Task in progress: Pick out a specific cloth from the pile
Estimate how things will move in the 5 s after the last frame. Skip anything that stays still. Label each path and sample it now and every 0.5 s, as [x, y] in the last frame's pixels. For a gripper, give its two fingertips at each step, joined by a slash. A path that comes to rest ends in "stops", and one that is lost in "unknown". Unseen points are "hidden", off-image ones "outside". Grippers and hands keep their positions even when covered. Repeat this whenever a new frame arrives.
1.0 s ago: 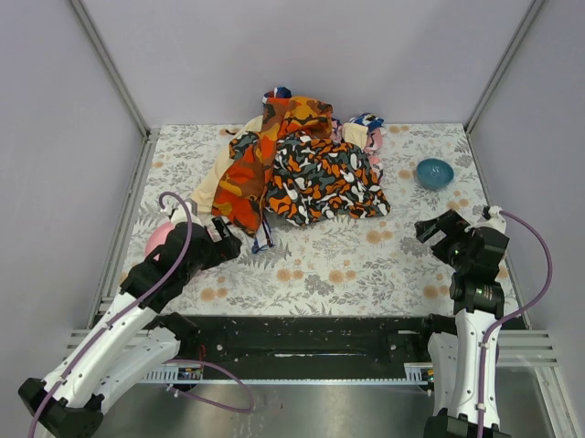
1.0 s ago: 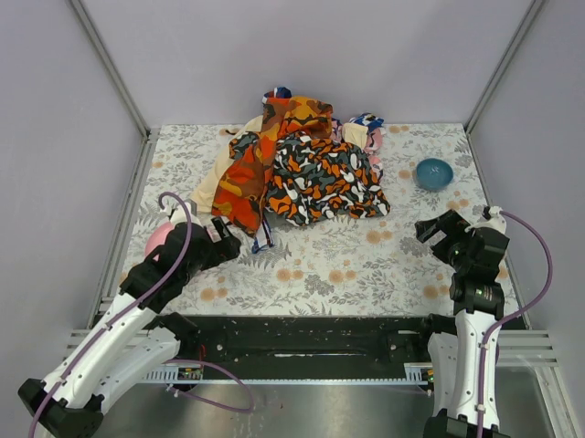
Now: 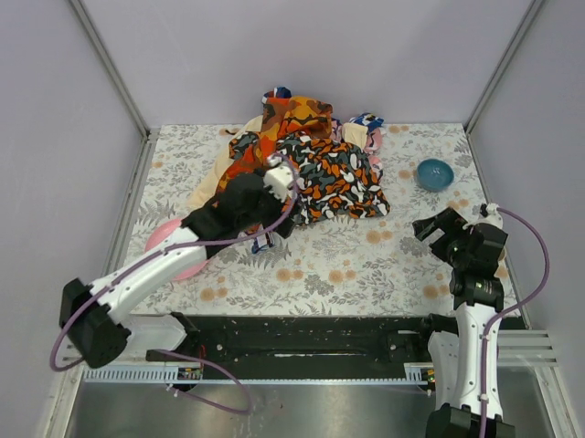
grey cloth: hidden hidden hidden [285, 195] [285, 195] [288, 194] [295, 189] [330, 159] [390, 169] [421, 204] [410, 225]
black, orange and white patterned cloth: [323, 179] [323, 176] [322, 169] [319, 144] [319, 136] [319, 133] [317, 130] [309, 139] [305, 145] [303, 146] [300, 146]
orange camouflage cloth: [263, 159] [263, 156] [262, 147] [253, 136] [248, 141] [248, 145] [247, 150] [246, 153] [244, 155] stops
left gripper: [280, 220]/[287, 235] [289, 199]/[302, 203] [296, 164]/[313, 161] [294, 130]/[309, 132] [290, 139]/[303, 144] [286, 144]/[300, 147] [286, 147]/[300, 148] [287, 159]/[302, 158] [287, 165]/[300, 164] [278, 183]/[294, 193] [264, 219]/[283, 243]
right gripper: [414, 228]/[432, 251] [414, 228]/[432, 250] [413, 227]/[431, 249] [387, 227]/[407, 245] [323, 216]/[343, 228] [288, 188]/[301, 204] [294, 172]/[304, 187] [335, 134]/[345, 156] [394, 141]/[400, 171] [420, 181]/[421, 207] [408, 210]/[408, 231]

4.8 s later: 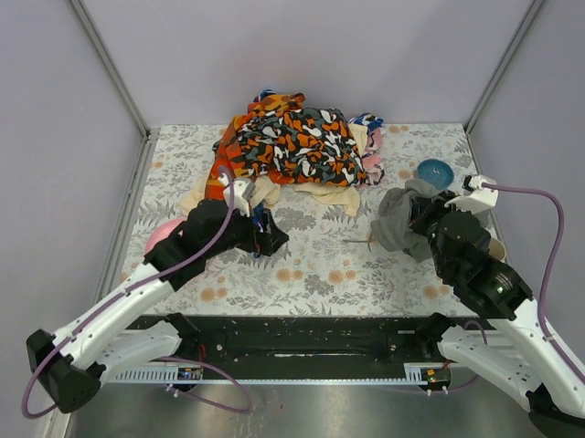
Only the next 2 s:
grey cloth: [413, 220] [404, 235] [404, 235] [407, 238] [409, 242]
left gripper: [267, 212]/[287, 238] [259, 234]/[274, 255] [240, 230]/[261, 251] [226, 228]/[250, 246] [220, 225]/[244, 243]
right gripper: [412, 203]/[412, 226] [399, 224]/[398, 242] [399, 226]/[398, 240] [408, 212]/[421, 230] [430, 199]/[446, 220]

